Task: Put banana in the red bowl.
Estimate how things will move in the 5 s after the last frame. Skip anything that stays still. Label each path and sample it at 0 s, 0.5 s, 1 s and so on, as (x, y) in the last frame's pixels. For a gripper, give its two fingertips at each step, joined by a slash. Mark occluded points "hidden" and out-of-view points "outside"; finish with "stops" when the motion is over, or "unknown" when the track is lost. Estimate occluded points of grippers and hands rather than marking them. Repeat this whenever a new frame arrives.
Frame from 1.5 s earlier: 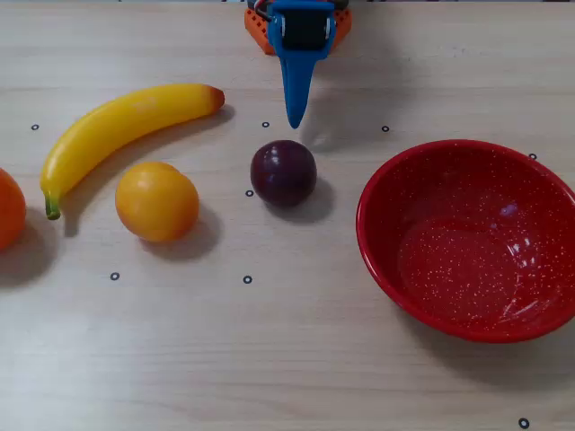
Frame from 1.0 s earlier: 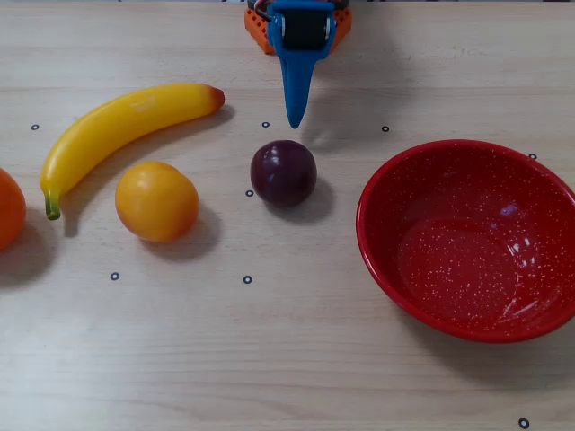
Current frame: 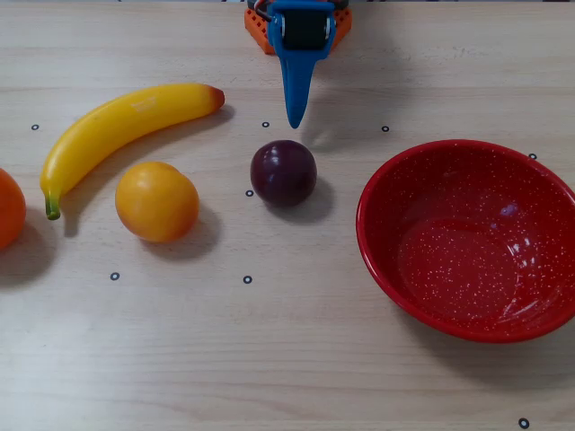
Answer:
blue robot gripper: (295, 127)/(295, 125) (294, 115)/(293, 112) (293, 103)/(291, 100) (269, 82)/(267, 80) (210, 74)/(210, 70) (127, 72)/(127, 63) (127, 87)/(110, 61) (148, 105)/(111, 62) (140, 121)/(95, 72) (144, 127)/(94, 80) (179, 136)/(116, 97)

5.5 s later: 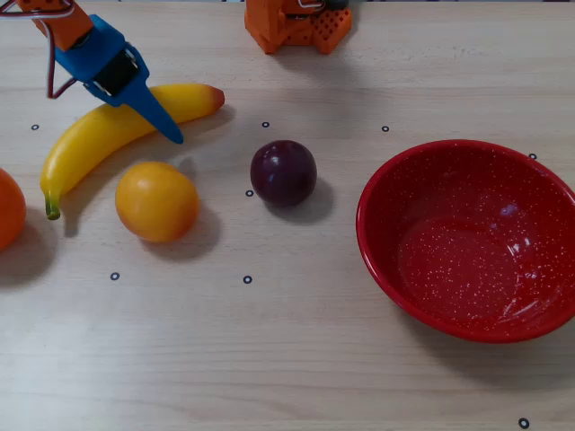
yellow banana: (121, 128) (121, 128) (121, 125) (120, 125) (115, 119) (112, 92) (138, 111) (240, 138) (341, 160) (436, 163) (487, 166)
blue robot gripper: (181, 143)/(123, 103) (155, 154)/(114, 111) (148, 147)/(114, 111) (144, 146)/(113, 111) (140, 141)/(109, 105) (140, 116)/(108, 78) (167, 138)/(126, 103) (267, 157)/(216, 128) (367, 175)/(306, 151) (462, 182)/(393, 162) (513, 177)/(445, 161)

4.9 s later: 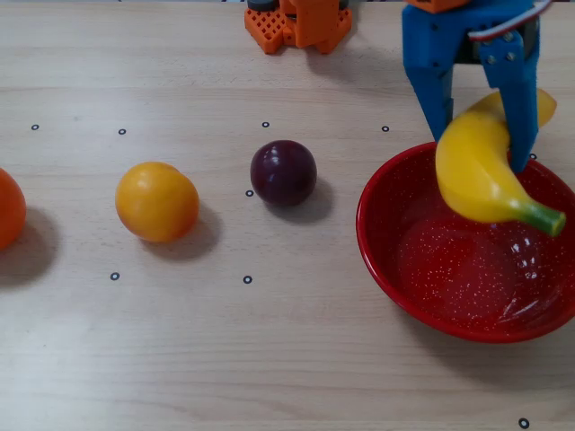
yellow banana: (491, 156) (473, 203) (476, 219) (472, 217) (472, 216) (475, 215) (477, 215) (476, 215) (476, 214) (474, 214) (468, 215)
blue robot gripper: (517, 171)/(448, 155) (497, 200)/(434, 185) (521, 212)/(439, 201) (467, 211)/(439, 208) (415, 173)/(404, 172) (369, 127)/(362, 127) (328, 91)/(323, 90) (303, 93)/(300, 91) (291, 104)/(288, 102) (295, 123)/(295, 121) (298, 123)/(298, 121)

